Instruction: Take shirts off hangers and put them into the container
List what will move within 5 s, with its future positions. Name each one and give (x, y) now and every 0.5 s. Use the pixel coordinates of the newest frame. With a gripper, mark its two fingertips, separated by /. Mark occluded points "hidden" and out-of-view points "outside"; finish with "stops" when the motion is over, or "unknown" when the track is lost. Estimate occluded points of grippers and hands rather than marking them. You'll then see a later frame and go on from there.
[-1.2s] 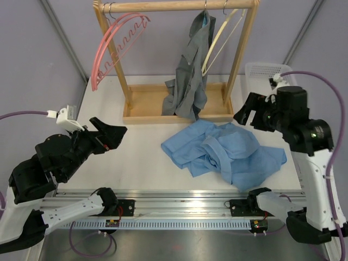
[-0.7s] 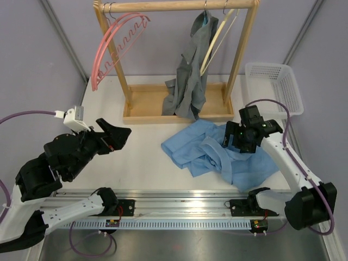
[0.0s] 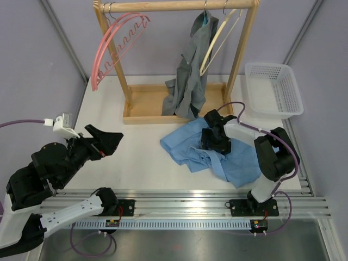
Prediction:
blue shirt: (219, 151) (218, 150) (250, 101) (294, 76) (309, 48) (308, 43) (295, 41) (286, 56) (274, 85) (267, 99) (269, 103)
robot's left gripper: (106, 138)/(122, 133) (104, 140)/(120, 135) (104, 140)/(120, 135) (104, 140)/(120, 135) (104, 140)/(119, 135) (106, 137)/(123, 133) (109, 131)/(127, 127) (107, 135)/(124, 130) (111, 137)/(127, 133) (104, 139)/(117, 135) (105, 140)/(117, 135)
robot's right gripper: (205, 153)/(222, 155) (214, 153)/(214, 153) (253, 99)/(253, 99) (293, 61)/(293, 61) outside outside outside (284, 36)/(284, 36) (269, 75)/(269, 75) (262, 88)/(262, 88) (262, 102)/(262, 102)

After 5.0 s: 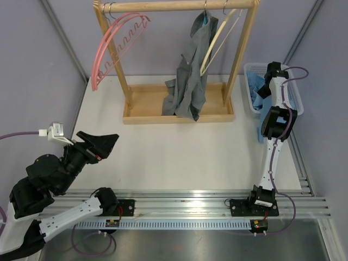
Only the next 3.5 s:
robot's left gripper: (105, 140)/(117, 135) (108, 139)/(120, 134) (108, 139)/(121, 134) (109, 138)/(122, 135) (108, 139)/(122, 136) (108, 140)/(122, 138) (108, 140)/(122, 138) (110, 137)/(124, 135)
robot's right gripper: (261, 103)/(261, 103) (256, 96)/(268, 105) (275, 53)/(292, 66) (252, 101)/(269, 108) (252, 131)/(269, 142) (243, 124)/(258, 135) (232, 115)/(243, 118) (223, 116)/(232, 116)

